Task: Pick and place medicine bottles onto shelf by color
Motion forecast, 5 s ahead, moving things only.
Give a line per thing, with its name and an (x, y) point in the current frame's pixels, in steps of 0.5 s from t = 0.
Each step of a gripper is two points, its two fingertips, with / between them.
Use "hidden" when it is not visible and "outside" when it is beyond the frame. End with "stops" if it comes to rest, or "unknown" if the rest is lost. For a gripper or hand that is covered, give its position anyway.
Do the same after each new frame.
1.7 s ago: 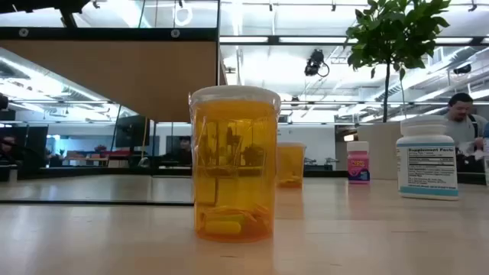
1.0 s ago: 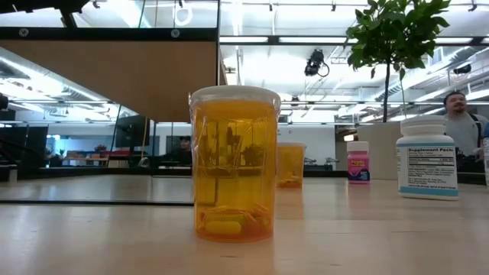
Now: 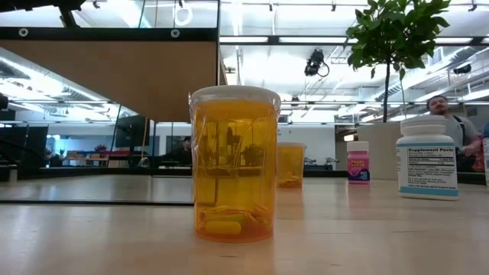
robot's left gripper: outside outside outside outside outside outside (176, 1)/outside (174, 2)/outside stops
robot's right gripper: outside outside outside (328, 12)/(329, 14) (330, 41)/(339, 56) (325, 57)/(335, 70) (297, 104)/(310, 112) (323, 128)/(342, 132) (343, 131)/(361, 132) (355, 146)/(374, 146) (354, 154)/(373, 155)

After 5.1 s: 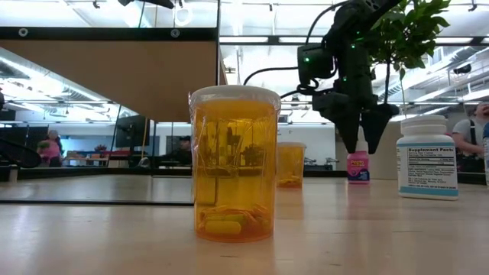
pink Pepto bottle: (358, 163) (355, 163) (354, 163) (352, 163) (350, 163) (344, 159) (319, 126) (284, 68) (248, 8) (210, 2) (209, 0)
robot's left gripper: (172, 3)/outside (170, 5)/outside (170, 6)/outside (170, 6)/outside (170, 6)/outside (170, 6)/outside (170, 6)/outside (170, 7)/outside (170, 5)/outside outside outside
robot's right gripper: (352, 154)/(372, 155) (350, 154)/(369, 155) (351, 154)/(368, 155) (352, 154)/(367, 155) (344, 154)/(359, 155) (343, 155)/(356, 155) (314, 113)/(327, 119) (282, 53)/(293, 64) outside/(262, 8) outside outside

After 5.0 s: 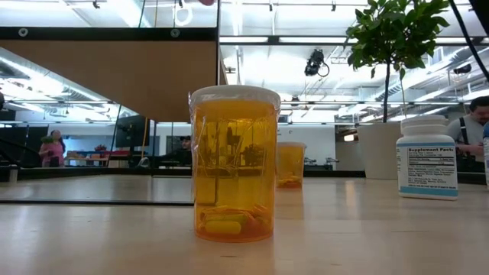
pink Pepto bottle: (209, 0) (209, 0) (204, 1) (196, 4) (197, 5) (198, 7) (193, 2) (184, 0) (181, 0) (187, 0) hidden
robot's left gripper: outside outside outside outside outside outside outside outside outside outside (173, 5)/outside
robot's right gripper: outside outside outside outside/(223, 4) outside/(224, 4) outside/(228, 9) outside/(227, 6) outside outside outside outside

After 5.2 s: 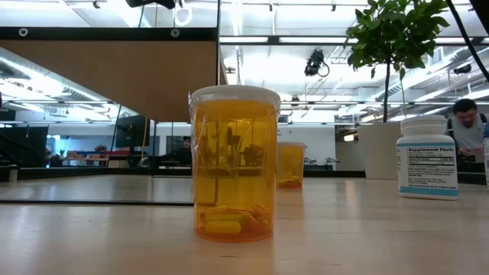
pink Pepto bottle: hidden hidden (203, 0) (196, 0) (188, 0) (189, 2) (189, 4) stops
robot's left gripper: (173, 2)/outside outside outside outside outside outside outside outside outside outside outside
robot's right gripper: outside outside outside outside outside outside/(201, 3) outside/(203, 11) outside/(206, 19) outside/(205, 1) outside outside

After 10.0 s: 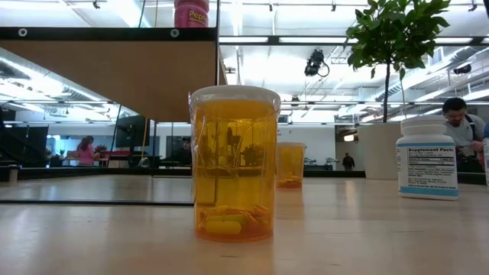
white medicine bottle with fine print: hidden (125, 0) (93, 2) (79, 3) (76, 3) (79, 4) stops
robot's left gripper: outside outside outside outside (92, 2)/outside (97, 1)/outside outside outside outside outside outside
robot's right gripper: outside outside outside outside outside outside outside outside outside (269, 12)/(295, 29) (279, 78)/(304, 91)

